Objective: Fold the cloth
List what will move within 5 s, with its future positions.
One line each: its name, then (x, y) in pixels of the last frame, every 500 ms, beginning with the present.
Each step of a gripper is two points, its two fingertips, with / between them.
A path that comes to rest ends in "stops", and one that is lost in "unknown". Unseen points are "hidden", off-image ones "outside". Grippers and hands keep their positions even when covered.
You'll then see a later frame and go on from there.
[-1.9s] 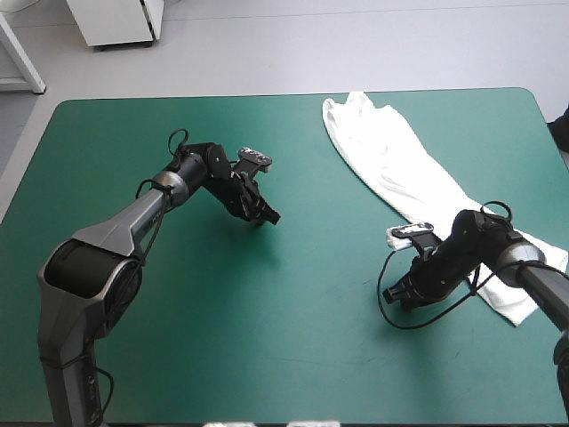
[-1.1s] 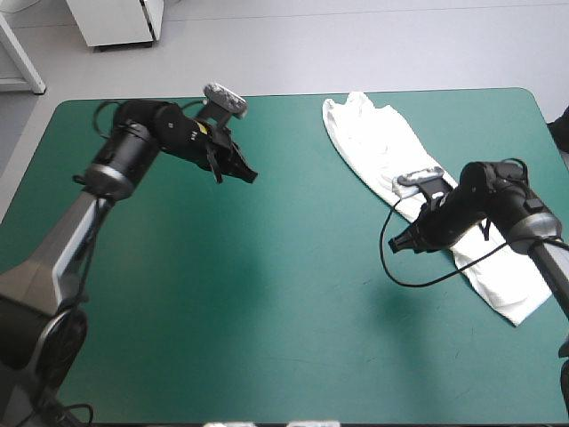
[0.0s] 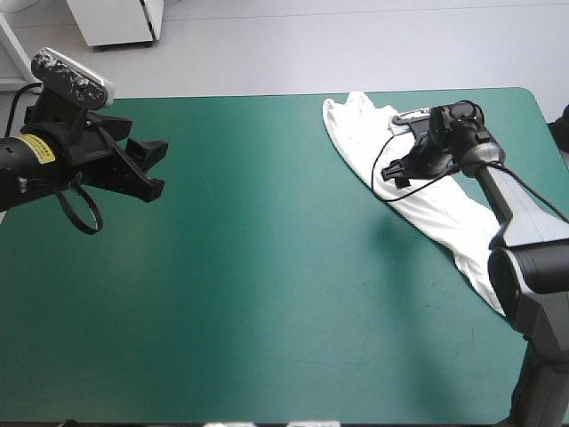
white t-shirt: (437, 202) (434, 199) (409, 207) (351, 233) (293, 259) (270, 270) stops
left gripper: (144, 167)/(168, 144) (136, 166)/(160, 143) (124, 164)/(147, 141) (106, 161)/(126, 138) (87, 159)/(105, 135) (109, 168)/(123, 146) (157, 184)/(165, 165) (183, 197)/(190, 181) (188, 199)/(195, 190) (189, 198)/(194, 194) (189, 198)/(194, 195)
right gripper: (401, 187)/(392, 165) (402, 183)/(397, 172) (386, 190)/(380, 182) (343, 211)/(331, 196) (300, 231)/(283, 211) (321, 248)/(301, 222) (382, 261)/(362, 230) (409, 280)/(390, 248) (407, 292)/(388, 262) (398, 296)/(381, 268) (394, 296)/(384, 280)

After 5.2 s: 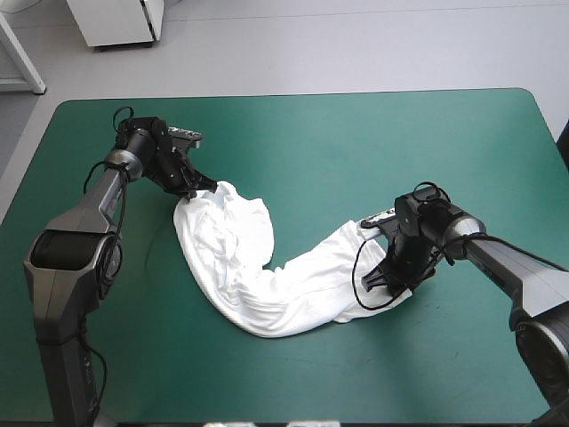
white t-shirt: (270, 270) (270, 270) (276, 240) (258, 224) (230, 269) (247, 300) (265, 286) (267, 281) (268, 275) stops
left gripper: (189, 198)/(194, 195) (195, 197)/(200, 193) (148, 139)/(152, 135) outside outside (68, 198)/(70, 189) (170, 180)/(174, 174) (178, 185)/(186, 171) (187, 191)/(197, 168) (184, 229)/(196, 203) (175, 290)/(185, 263)
right gripper: (395, 296)/(389, 286) (399, 297)/(394, 292) (412, 226)/(408, 222) (477, 144)/(474, 136) (524, 140)/(523, 130) (465, 242)/(463, 234) (425, 236)/(422, 229) (425, 221)/(418, 206) (424, 207)/(415, 183) (434, 221)/(423, 191) (449, 254)/(438, 220)

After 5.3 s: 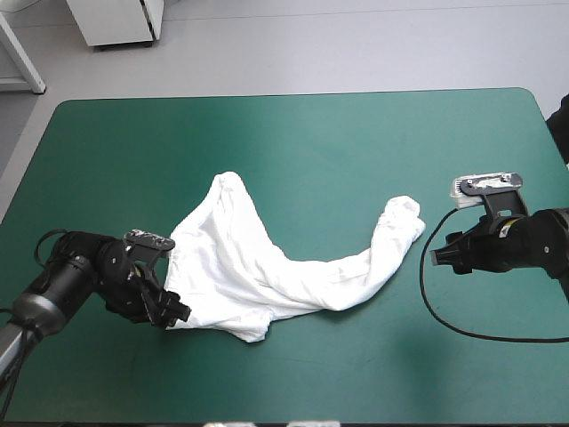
white t-shirt: (269, 273) (269, 273) (269, 273) (269, 273) (271, 261) (277, 232) (283, 203) (276, 210) (264, 225) (264, 238) (277, 244)
left gripper: (169, 326)/(179, 298) (175, 321)/(182, 305) (180, 317)/(186, 311) (180, 317)/(186, 311) (165, 291)/(170, 286) (130, 232)/(134, 225) (94, 172)/(97, 165) outside outside outside (169, 92)/(173, 86)
right gripper: (459, 273)/(447, 238) (450, 261)/(439, 230) (441, 250)/(430, 222) (424, 233)/(418, 219) (428, 211)/(425, 205) (458, 182)/(455, 176) (488, 154)/(486, 147) (517, 136)/(517, 128) (546, 121)/(547, 110) (502, 153)/(502, 146) (446, 181)/(443, 177)

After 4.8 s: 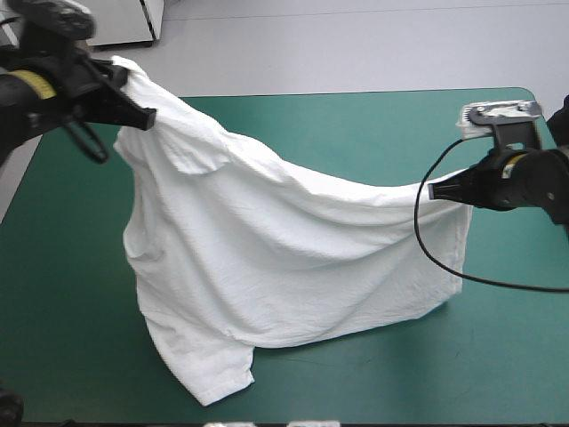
white t-shirt: (265, 245) (283, 244) (283, 244) (283, 244) (283, 244) (283, 244) (283, 244) (283, 244) (284, 241) (286, 236) (276, 198)
left gripper: (123, 77)/(127, 69) (195, 111)/(198, 107) (199, 133)/(206, 123) (196, 160)/(208, 139) (181, 225)/(193, 201) (167, 290)/(178, 263) (173, 300)/(180, 283) (173, 299)/(178, 292) (174, 288)/(178, 283) (174, 269)/(179, 264) (130, 180)/(134, 173)
right gripper: (469, 178)/(466, 173) (431, 180)/(429, 175) (425, 171)/(421, 162) (427, 183)/(420, 162) (441, 223)/(432, 195) (456, 263)/(444, 227) (454, 278)/(441, 244) (434, 280)/(424, 253) (427, 269)/(421, 252) (431, 252)/(428, 247) (482, 164)/(481, 158)

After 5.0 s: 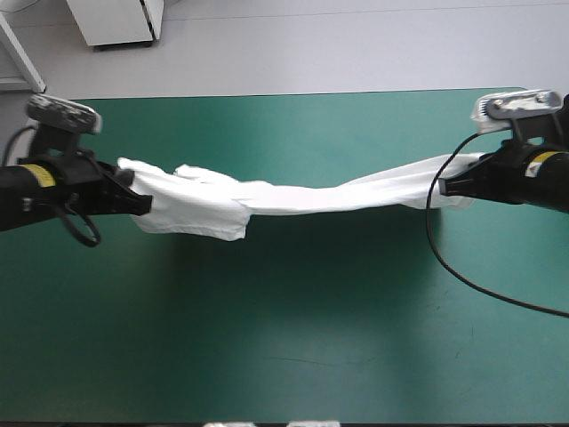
white t-shirt: (276, 197) (265, 218) (260, 279) (266, 279) (282, 258) (283, 254) (283, 254) (283, 254) (283, 254) (283, 254) (278, 252)
left gripper: (130, 179)/(133, 173) (50, 99)/(51, 88) outside (107, 106)/(109, 97) (180, 128)/(183, 124) (205, 148)/(214, 133) (173, 190)/(186, 166) (157, 257)/(166, 233) (166, 286)/(171, 269) (160, 283)/(165, 276) (139, 273)/(143, 268)
right gripper: (483, 164)/(481, 157) (523, 125)/(521, 116) outside (487, 152)/(486, 144) (438, 156)/(436, 150) (427, 156)/(424, 141) (458, 150)/(456, 119) (459, 198)/(449, 162) (442, 236)/(426, 198) stops

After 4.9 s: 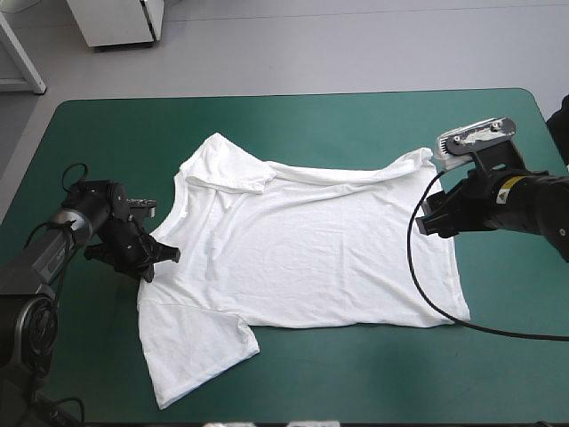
white t-shirt: (282, 254) (265, 244) (236, 241) (207, 239) (188, 238) stops
left gripper: (148, 281)/(152, 276) (107, 245)/(111, 239) (94, 214)/(98, 200) (81, 183)/(85, 161) (101, 195)/(108, 170) (183, 286)/(200, 267) (245, 352)/(271, 338) (270, 345)/(291, 335) (285, 336)/(292, 331) stops
right gripper: (445, 237)/(429, 198) (447, 235)/(431, 197) (443, 236)/(426, 199) (438, 238)/(420, 202) (433, 237)/(414, 203) (428, 234)/(410, 200) (424, 231)/(405, 197) (407, 217)/(389, 186) (372, 190)/(356, 164) (351, 182)/(339, 159) (338, 192)/(328, 171)

